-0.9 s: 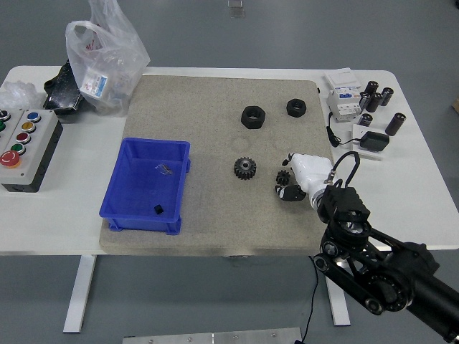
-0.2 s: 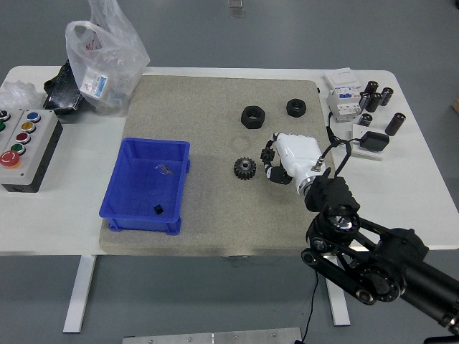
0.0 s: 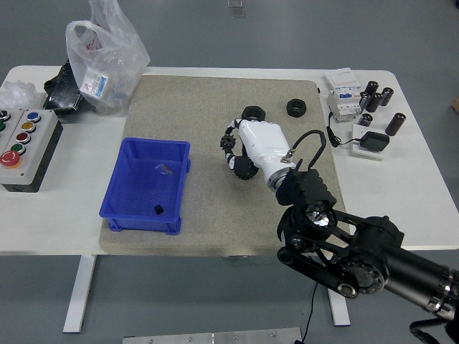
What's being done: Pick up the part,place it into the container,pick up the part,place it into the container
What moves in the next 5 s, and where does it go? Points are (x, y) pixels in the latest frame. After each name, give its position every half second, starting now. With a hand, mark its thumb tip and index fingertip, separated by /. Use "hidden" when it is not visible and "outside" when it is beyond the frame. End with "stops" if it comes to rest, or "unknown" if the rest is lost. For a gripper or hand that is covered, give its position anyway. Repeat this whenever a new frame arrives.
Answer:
small black gear: (227, 143) (149, 171) (161, 172) (166, 217) stops
large black gear: (245, 168) (245, 168) (245, 168) (245, 168) (245, 168) (245, 168) (245, 168) (246, 168) (224, 150) (153, 176) (156, 184)
white and black robot hand: (228, 152)/(227, 133) (151, 179)/(146, 159) (164, 181)/(156, 161) (165, 183)/(158, 150) (228, 143)/(232, 106) (219, 179)/(236, 134) (233, 182)/(243, 149) (245, 180)/(247, 156) (227, 162)/(222, 136) (163, 189)/(148, 161) (165, 196)/(152, 169)

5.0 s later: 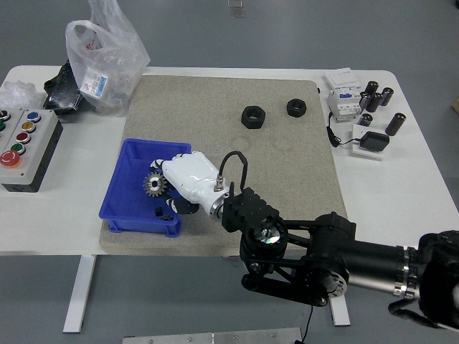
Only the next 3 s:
large black gear: (156, 184) (168, 170) (151, 191) (144, 200) (141, 204) (144, 201) (145, 199)
white and black robot hand: (165, 196)/(152, 169) (171, 172)/(156, 128) (273, 122)/(283, 90) (276, 147)/(294, 117) (283, 163)/(304, 137) (295, 161)/(316, 137) (303, 154)/(327, 128)

